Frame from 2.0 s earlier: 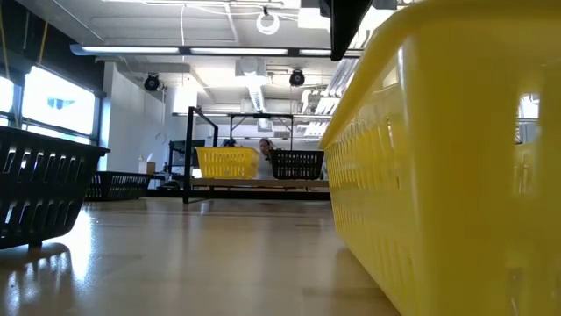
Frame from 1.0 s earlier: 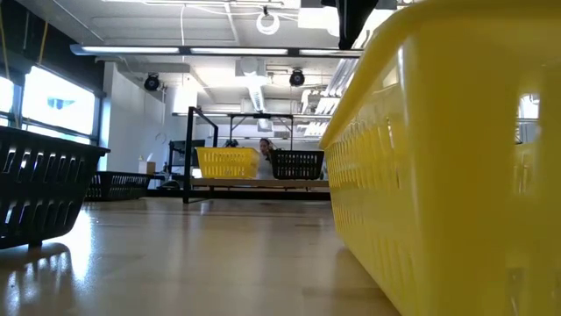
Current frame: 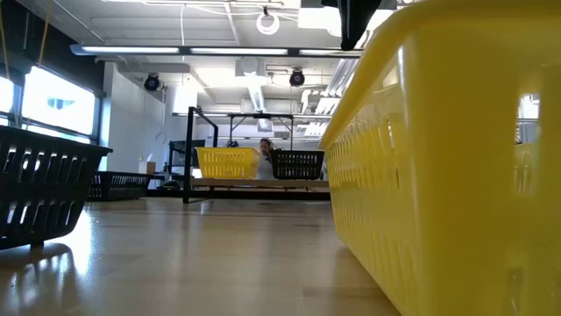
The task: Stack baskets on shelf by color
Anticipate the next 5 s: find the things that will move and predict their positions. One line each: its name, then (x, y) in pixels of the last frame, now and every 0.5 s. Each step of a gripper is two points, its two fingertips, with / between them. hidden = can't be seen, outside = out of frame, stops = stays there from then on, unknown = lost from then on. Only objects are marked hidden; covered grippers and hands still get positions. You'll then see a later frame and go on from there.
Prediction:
clear plastic bin: hidden hidden hidden (72, 59) (116, 56) (160, 68) (171, 66) (181, 65) (186, 69) (191, 73) (205, 78)
robot's left gripper: outside outside outside (32, 72)/(32, 72) (108, 85)/(108, 85) (146, 93)/(146, 93) (153, 94)/(153, 94) (157, 94)/(157, 94) (160, 96)/(160, 96) (161, 96)/(161, 96) (153, 97)/(162, 95)
robot's right gripper: (352, 61)/(349, 65) (360, 56)/(355, 61) (363, 52)/(358, 56) (329, 39)/(324, 45) (234, 2)/(231, 8) outside outside (186, 28)/(184, 32) (198, 84)/(199, 86) (208, 97)/(208, 98) (208, 97)/(208, 97)

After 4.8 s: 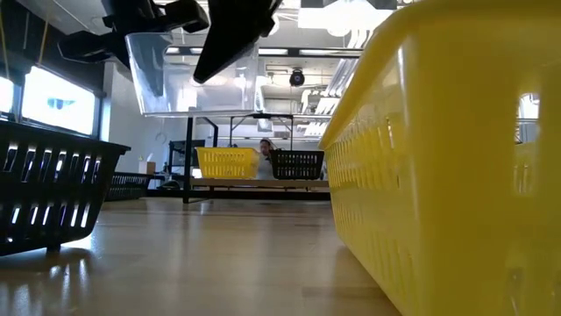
clear plastic bin: (195, 75) (221, 83) (248, 90) (282, 53) (330, 26) (351, 33) (354, 43) (358, 67) (363, 91) hidden hidden
robot's left gripper: (157, 97)/(160, 96) (147, 99)/(165, 93) (151, 100)/(170, 94) (155, 100)/(171, 94) (157, 100)/(172, 94) (157, 100)/(172, 94) (157, 100)/(172, 94) (161, 99)/(175, 93) (166, 98)/(180, 92) stops
robot's right gripper: (205, 95)/(205, 95) (215, 98)/(215, 98) (256, 97)/(256, 97) (290, 41)/(290, 41) (333, 24)/(333, 24) (350, 39)/(350, 39) (350, 49)/(350, 49) (357, 75)/(357, 75) (362, 103)/(362, 103) (364, 124)/(364, 124) (364, 131)/(364, 131)

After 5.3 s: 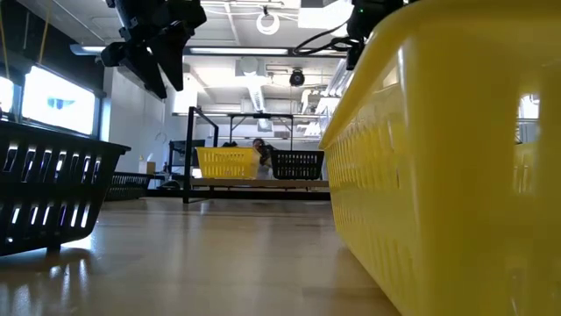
robot's left gripper: (166, 98)/(180, 92) (166, 98)/(180, 92) (166, 98)/(180, 92) (166, 98)/(181, 92) (166, 98)/(177, 92) (155, 90)/(158, 78) (115, 67)/(103, 47) (59, 45)/(30, 14) (61, 44)/(37, 14) (64, 45)/(42, 16) (72, 46)/(54, 20)
robot's right gripper: (366, 132)/(366, 132) (365, 131)/(365, 131) (364, 131)/(363, 131) (365, 118)/(365, 118) (391, 116)/(390, 119) (415, 102)/(416, 107) (477, 82)/(476, 90) outside/(551, 73) outside outside outside

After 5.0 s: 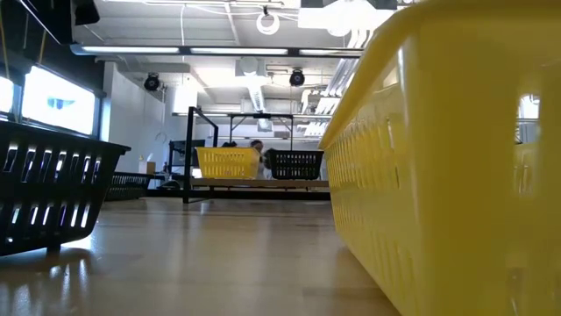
yellow slotted basket: hidden hidden hidden hidden hidden (339, 66) (272, 54) (257, 62) (243, 59) (235, 58) (228, 57)
robot's left gripper: (72, 46)/(54, 20) (76, 47)/(59, 21) (77, 47)/(57, 21) (87, 48)/(66, 25) (117, 42)/(103, 20) outside outside (225, 20)/(223, 7) (225, 42)/(225, 35) (227, 61)/(229, 61) (227, 62)/(227, 62)
robot's right gripper: outside outside outside outside (476, 110)/(476, 110) (365, 78)/(365, 78) (306, 69)/(306, 69) (279, 71)/(279, 71) (268, 68)/(268, 68) (257, 61)/(257, 61) (254, 59)/(254, 59)

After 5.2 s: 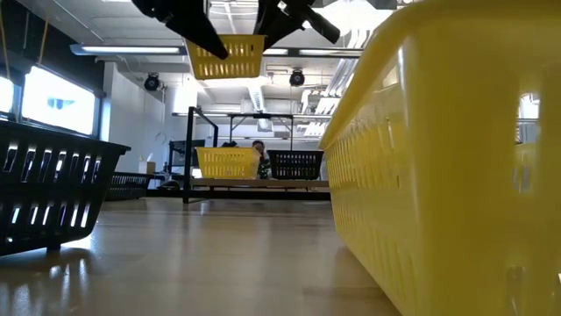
yellow slotted basket: (225, 57) (221, 73) (226, 84) (231, 99) (234, 108) (231, 121) (229, 131) (231, 134) (230, 136) (227, 140) (224, 159)
robot's left gripper: (226, 61)/(226, 61) (218, 71)/(218, 71) (221, 83)/(221, 83) (230, 87)/(230, 87) (229, 99)/(229, 99) (224, 116)/(224, 116) (225, 126)/(225, 126) (224, 131)/(224, 131) (223, 133)/(223, 133) (224, 133)/(222, 134) (230, 122)/(228, 124)
robot's right gripper: (253, 59)/(255, 60) (268, 48)/(281, 56) (300, 21)/(311, 27) (322, 22)/(330, 26) (330, 27)/(338, 30) (332, 31)/(340, 34) stops

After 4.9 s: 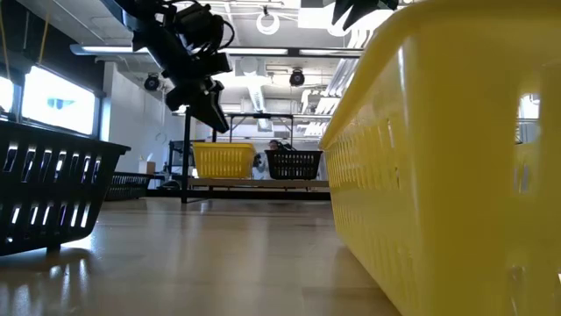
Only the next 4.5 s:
robot's left gripper: (227, 128)/(224, 130) (229, 97)/(227, 97) (202, 65)/(203, 63) (153, 83)/(161, 82) (152, 104)/(161, 103) (148, 132)/(158, 133) (146, 149)/(157, 150) (141, 161)/(152, 163) (140, 164)/(150, 166) (136, 168)/(146, 171)

